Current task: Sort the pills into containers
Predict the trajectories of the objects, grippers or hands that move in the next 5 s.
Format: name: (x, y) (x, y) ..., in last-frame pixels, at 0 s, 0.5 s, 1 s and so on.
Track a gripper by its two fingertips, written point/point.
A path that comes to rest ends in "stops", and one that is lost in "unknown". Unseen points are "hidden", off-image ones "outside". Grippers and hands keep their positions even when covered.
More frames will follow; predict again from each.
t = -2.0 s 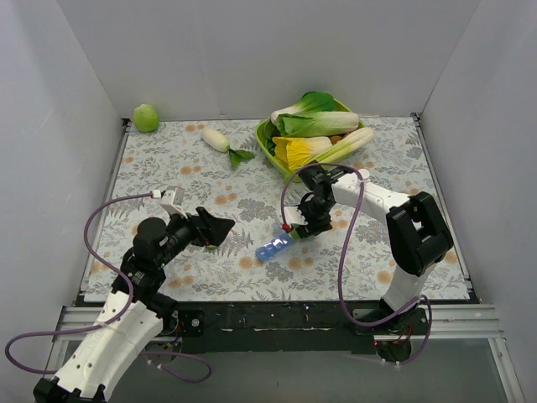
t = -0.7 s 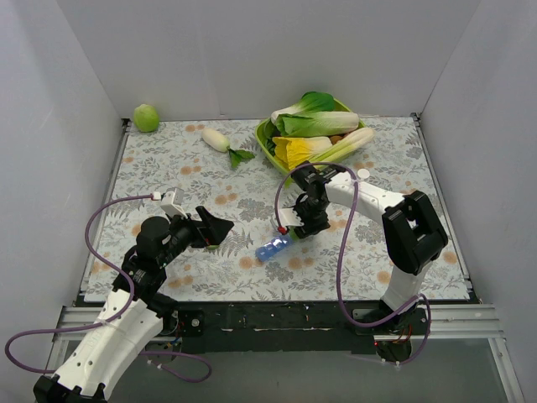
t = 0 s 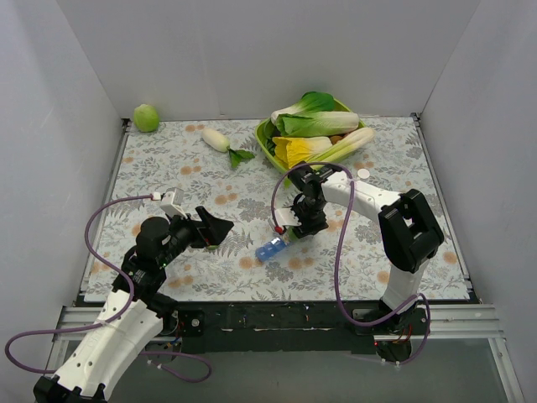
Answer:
green pill bottle: (297, 231) (296, 231) (291, 226) (288, 220) (287, 215) (287, 212) (289, 215) (289, 214) (286, 203) (285, 204) (287, 210)
green bottle cap: (212, 243) (212, 243) (212, 243) (212, 243) (212, 243) (213, 243) (223, 229) (247, 205) (265, 198) (268, 200) (272, 207)
robot's left gripper: (210, 223)/(232, 222) (210, 223)/(232, 222) (212, 228)/(234, 223) (205, 246)/(229, 229) (202, 242)/(226, 227) (203, 244)/(222, 234) (209, 242)/(222, 235) (251, 190)/(260, 183) (265, 197)/(270, 186) (266, 203)/(271, 192) (271, 211)/(278, 200)
robot's right gripper: (313, 234)/(304, 222) (310, 235)/(302, 222) (304, 235)/(297, 221) (281, 226)/(279, 208) (280, 227)/(279, 209) (280, 227)/(279, 209) (282, 231)/(281, 212) (286, 228)/(286, 209) (286, 216)/(287, 198) (283, 217)/(285, 198) (287, 225)/(288, 206)

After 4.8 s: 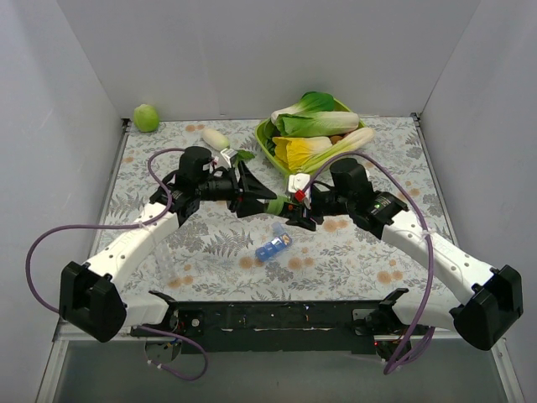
green pill bottle: (287, 208) (287, 213) (286, 213) (278, 219) (271, 209) (277, 198) (279, 191) (279, 191) (280, 192) (279, 204) (274, 208)
green bottle cap: (272, 205) (273, 211) (272, 210) (267, 214) (262, 203) (266, 194) (268, 188) (268, 187) (269, 188) (268, 198) (264, 201)
robot's left gripper: (270, 208)/(276, 197) (271, 213)/(279, 202) (271, 212)/(279, 202) (266, 217)/(273, 213) (262, 185)/(276, 182) (242, 170)/(257, 163) (264, 184)/(282, 175) (262, 183)/(280, 175) (263, 186)/(274, 181) (262, 201)/(271, 203) (245, 184)/(265, 198)
robot's right gripper: (285, 222)/(286, 204) (288, 226)/(289, 207) (284, 229)/(287, 212) (276, 242)/(276, 229) (271, 231)/(268, 218) (274, 215)/(275, 197) (278, 206)/(280, 187) (278, 206)/(281, 188) (279, 205)/(282, 187) (276, 226)/(276, 210) (272, 232)/(266, 219)

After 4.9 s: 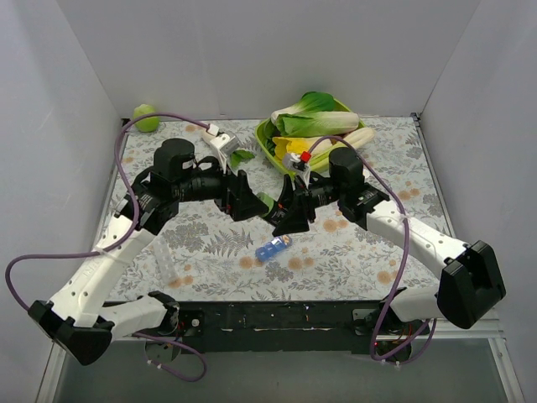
green pill bottle: (274, 211) (276, 199) (277, 194) (278, 196) (279, 199) (277, 194) (274, 188) (274, 188) (274, 192) (270, 207) (268, 197)
green bottle cap: (264, 203) (264, 194) (264, 191) (265, 193) (268, 195) (265, 190) (262, 185) (262, 184) (262, 188) (261, 199) (260, 189)
robot's left gripper: (252, 191)/(268, 207) (238, 187)/(259, 179) (256, 197)/(272, 179) (262, 195)/(271, 185) (264, 205)/(272, 205) (254, 180)/(269, 201) (245, 182)/(263, 171) (250, 187)/(265, 171) (260, 189)/(269, 182) (258, 198)/(264, 208) (237, 173)/(254, 193)
robot's right gripper: (271, 232)/(266, 220) (269, 216)/(269, 199) (274, 207)/(276, 188) (276, 204)/(279, 185) (274, 227)/(274, 210) (269, 241)/(263, 227) (271, 203)/(274, 185) (273, 197)/(276, 178) (274, 201)/(277, 182) (265, 230)/(262, 215) (264, 218)/(260, 203)

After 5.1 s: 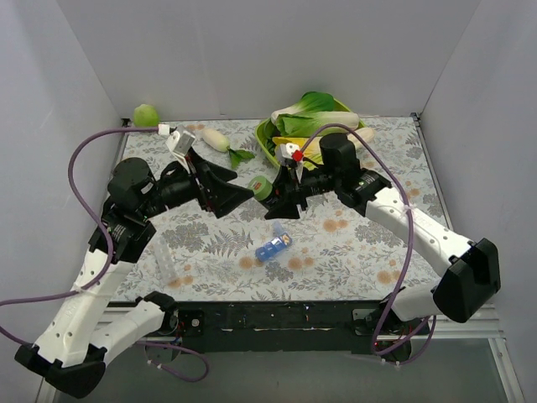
green pill bottle: (268, 195) (268, 192) (270, 191) (268, 214) (266, 215) (270, 206) (272, 201) (272, 205) (272, 209) (271, 213) (269, 215)
green bottle cap: (260, 187) (258, 188) (260, 187) (258, 208) (257, 209) (259, 201) (262, 197) (263, 201) (262, 205) (262, 209) (259, 210)
robot's left gripper: (237, 173)/(254, 189) (246, 181)/(263, 170) (254, 187)/(267, 180) (254, 199)/(261, 209) (233, 176)/(251, 200) (248, 198)/(266, 188) (255, 199)/(267, 192) (249, 209)/(257, 215) (236, 199)/(255, 208) (251, 201)/(268, 197) (261, 208)/(271, 206)
robot's right gripper: (264, 215)/(262, 199) (268, 208)/(270, 189) (270, 205)/(273, 187) (266, 230)/(264, 213) (265, 237)/(261, 222) (267, 218)/(268, 201) (271, 217)/(272, 200) (268, 228)/(268, 212) stops

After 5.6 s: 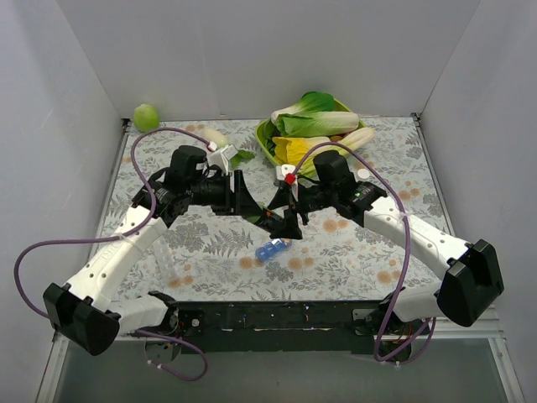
green pill bottle: (264, 218) (229, 210) (193, 202) (161, 195) stops
green bottle cap: (253, 212) (220, 203) (187, 194) (157, 186) stops
robot's left gripper: (251, 212)/(261, 211) (185, 208)/(200, 202) (154, 197)/(166, 190) (145, 190)/(172, 175) (224, 210)/(247, 218) (262, 240)/(277, 264) (258, 234)/(276, 258) (253, 239)/(271, 260) (260, 246)/(268, 255) stops
robot's right gripper: (269, 236)/(267, 209) (285, 246)/(281, 216) (291, 251)/(285, 221) (296, 258)/(285, 228) (300, 239)/(288, 214) (302, 240)/(293, 216) (303, 241)/(294, 217) (303, 243)/(294, 219) (300, 241)/(292, 219) (290, 238)/(285, 220) (283, 241)/(278, 227)

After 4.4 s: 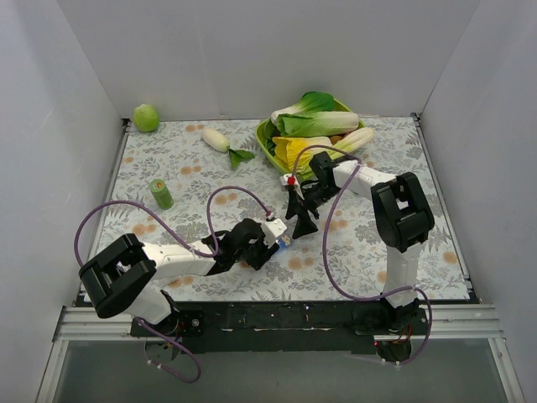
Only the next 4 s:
robot's left gripper: (262, 247)/(269, 257) (263, 248)/(270, 258) (263, 249)/(270, 258) (263, 248)/(270, 257) (264, 248)/(271, 257) (264, 248)/(271, 257) (263, 247)/(270, 257) (256, 237)/(275, 258) (230, 160)/(259, 163)
robot's right gripper: (292, 237)/(286, 219) (285, 242)/(280, 227) (284, 243)/(279, 231) (293, 253)/(289, 244) (288, 243)/(288, 242) (287, 238)/(287, 238) (293, 251)/(293, 251) (307, 224)/(307, 223) (343, 170)/(368, 147)

